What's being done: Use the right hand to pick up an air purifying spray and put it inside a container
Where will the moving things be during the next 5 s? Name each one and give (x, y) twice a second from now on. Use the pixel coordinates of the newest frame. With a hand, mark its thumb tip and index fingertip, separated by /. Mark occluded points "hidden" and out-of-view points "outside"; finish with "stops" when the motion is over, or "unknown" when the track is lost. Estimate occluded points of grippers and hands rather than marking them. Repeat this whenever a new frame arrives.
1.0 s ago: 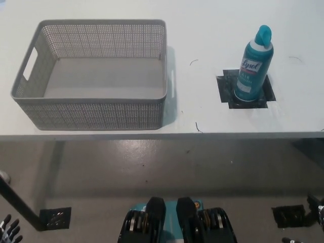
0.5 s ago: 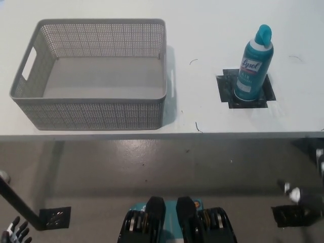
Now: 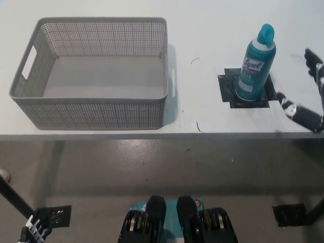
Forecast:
teal Lysol spray can: (255, 66) (255, 66) (255, 66) (253, 64) (260, 59) (278, 47) hidden hidden (123, 22) (120, 81) (123, 79)
left robot hand: (25, 228)/(38, 210) (25, 227)/(37, 209) (21, 227)/(33, 208) (17, 232)/(29, 213) (21, 235)/(35, 215) (30, 236)/(48, 216) (37, 234)/(56, 219) (41, 232)/(59, 213) (51, 226)/(62, 211) (50, 224)/(59, 211) (49, 228)/(61, 211)
right robot hand: (278, 94)/(307, 50) (274, 91)/(302, 39) (254, 95)/(276, 57) (238, 92)/(264, 62) (241, 70)/(268, 61) (260, 49)/(285, 54) outside outside (108, 15)/(138, 4) (116, 49)/(138, 19) (125, 43)/(151, 9)

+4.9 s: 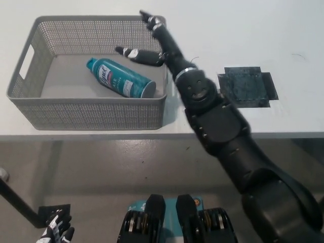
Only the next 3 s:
left robot hand: (50, 227)/(61, 211) (47, 229)/(60, 212) (42, 230)/(56, 213) (19, 229)/(31, 213) (5, 228)/(16, 209) (2, 227)/(13, 206) (2, 228)/(13, 206)
right robot hand: (116, 49)/(141, 12) (157, 19)/(190, 0) (232, 129)/(262, 79) (288, 210)/(286, 177) (317, 241)/(297, 209) (320, 240)/(297, 204) (319, 240)/(296, 205)

